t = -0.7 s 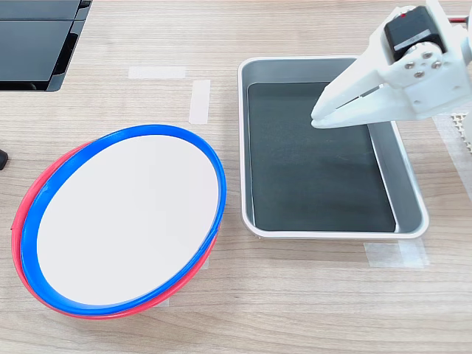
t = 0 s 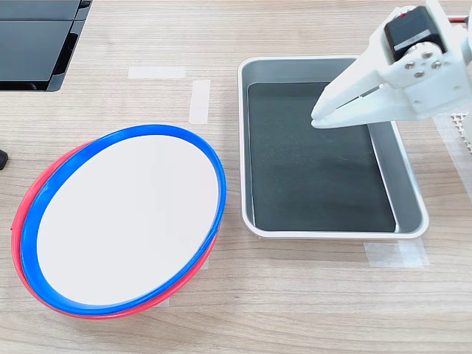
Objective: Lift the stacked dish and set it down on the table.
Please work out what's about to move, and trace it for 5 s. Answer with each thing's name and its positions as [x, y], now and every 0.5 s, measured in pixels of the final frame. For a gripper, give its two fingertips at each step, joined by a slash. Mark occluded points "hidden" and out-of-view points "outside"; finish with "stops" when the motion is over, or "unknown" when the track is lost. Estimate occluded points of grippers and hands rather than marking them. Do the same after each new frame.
white bowl with blue rim: [123, 220] [123, 220] [123, 220] [123, 220] [123, 220] [123, 220] [113, 221] [103, 170] [112, 73] [145, 57] [147, 70]
gripper: [317, 65]/[317, 65] [317, 65]/[317, 65] [307, 71]/[310, 78] [233, 83]/[255, 98] [207, 149]/[233, 154] [192, 174]/[202, 176] [188, 163]/[189, 163] [173, 116]/[174, 117] [182, 8]/[183, 8] [196, 13]/[197, 14] [191, 35]/[192, 35]

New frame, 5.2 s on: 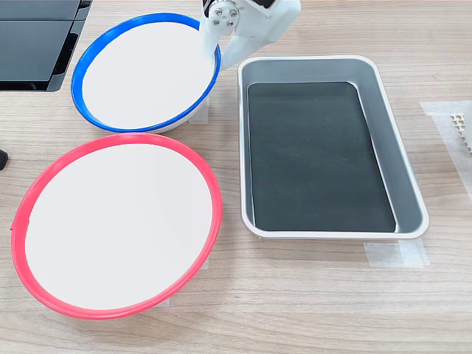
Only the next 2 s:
gripper: [192, 41]/[192, 41] [205, 47]/[215, 51] [259, 5]/[260, 5] [314, 52]/[314, 52] [317, 70]/[317, 70]

